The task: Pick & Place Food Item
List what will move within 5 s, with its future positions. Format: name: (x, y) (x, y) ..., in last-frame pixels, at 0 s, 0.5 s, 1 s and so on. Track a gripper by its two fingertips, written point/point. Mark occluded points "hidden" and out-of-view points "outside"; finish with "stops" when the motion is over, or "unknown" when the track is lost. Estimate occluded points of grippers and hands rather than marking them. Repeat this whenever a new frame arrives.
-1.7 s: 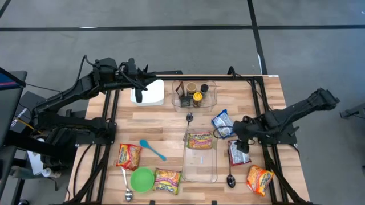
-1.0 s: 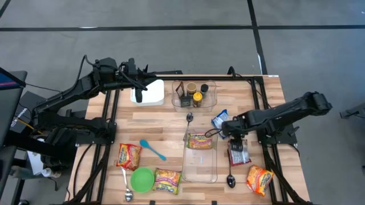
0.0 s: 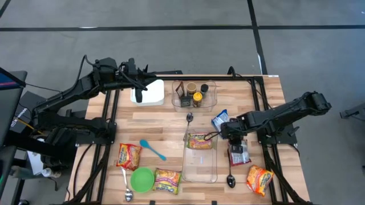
dark red and silver noodle packet: (239, 153) (239, 152) (239, 152) (238, 152) (239, 152) (239, 151) (234, 152) (224, 153) (212, 145) (201, 148) (198, 149)
robot's right gripper: (230, 143)/(229, 139) (230, 142)/(230, 138) (231, 143)/(230, 139) (231, 142)/(231, 140) (232, 142)/(232, 142) (234, 143)/(234, 143) (234, 144)/(234, 144) (221, 146)/(221, 146) (210, 137)/(210, 137) (200, 139)/(200, 139) (199, 137)/(199, 137)

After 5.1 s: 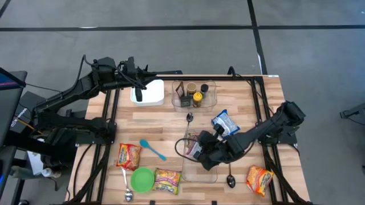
dark red and silver noodle packet: (198, 149) (198, 149) (198, 150) (198, 151) (198, 154) stops
robot's right gripper: (198, 137)/(198, 137) (201, 135)/(201, 135) (201, 135)/(201, 135) (201, 136)/(201, 135) (200, 137)/(201, 135) (212, 149)/(212, 147) (209, 167)/(209, 167) (209, 167)/(209, 167) (219, 167)/(219, 167) (226, 167)/(226, 167) (224, 163)/(224, 163)

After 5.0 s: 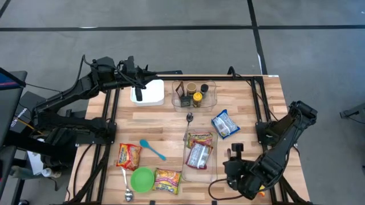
robot's left gripper: (157, 74)/(158, 76) (157, 74)/(158, 76) (157, 74)/(158, 76) (157, 74)/(158, 76) (157, 74)/(158, 76) (157, 74)/(158, 76) (157, 74)/(158, 75) (157, 67)/(157, 69) (158, 81)/(158, 82) (162, 97)/(162, 99) (155, 113)/(156, 114)
robot's right gripper: (224, 163)/(224, 163) (226, 162)/(226, 162) (220, 188)/(220, 188) (213, 183)/(213, 183) (209, 168)/(209, 168) (215, 155)/(215, 155) (223, 148)/(223, 148) (222, 146)/(222, 146) stops

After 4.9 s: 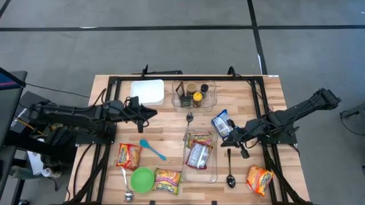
robot's left gripper: (157, 111)/(157, 112) (153, 115)/(153, 116) (147, 127)/(148, 127) (139, 138)/(139, 138) (141, 136)/(141, 136) (138, 139)/(138, 139) (128, 143)/(128, 143) (123, 143)/(123, 143) (121, 142)/(124, 145) (119, 141)/(123, 145) (122, 142)/(125, 146)
robot's right gripper: (221, 146)/(221, 146) (213, 144)/(213, 144) (210, 136)/(210, 136) stops

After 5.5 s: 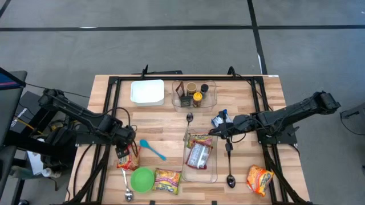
red and yellow noodle packet: (129, 157) (128, 157) (128, 157) (128, 157) (128, 157) (128, 157) (128, 157) (127, 157) (129, 155) (131, 153) (135, 149)
robot's left gripper: (122, 146)/(124, 151) (120, 145)/(120, 150) (118, 146)/(118, 150) (116, 148)/(116, 152) (115, 149)/(115, 154) (116, 149)/(116, 155) (116, 150)/(116, 155) (116, 151)/(116, 153) (116, 152)/(116, 152) (120, 148)/(120, 148) (130, 141)/(130, 141)

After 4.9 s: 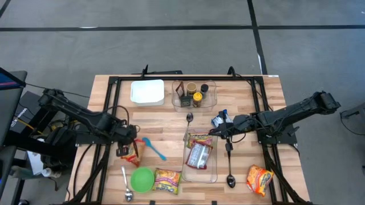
red and yellow noodle packet: (133, 152) (143, 136) (159, 132) (171, 131) (182, 129) (188, 134) (188, 134) (189, 133) (191, 131) (193, 131) (195, 131)
robot's left gripper: (129, 143)/(129, 143) (138, 132)/(138, 132) (155, 127)/(155, 127) (164, 124)/(164, 124) (176, 124)/(176, 124) (183, 127)/(183, 127) (183, 127)/(183, 127) (183, 124)/(183, 124) (184, 123)/(184, 123) (190, 125)/(190, 125) (190, 125)/(190, 125)
robot's right gripper: (209, 134)/(209, 134) (209, 134)/(209, 134) (208, 134)/(208, 134) (207, 133)/(207, 133) (205, 131)/(205, 131) (205, 131)/(205, 131) (206, 135)/(206, 135) (205, 134)/(204, 128) (204, 131)/(204, 123) (205, 133)/(204, 125) (204, 131)/(204, 127)

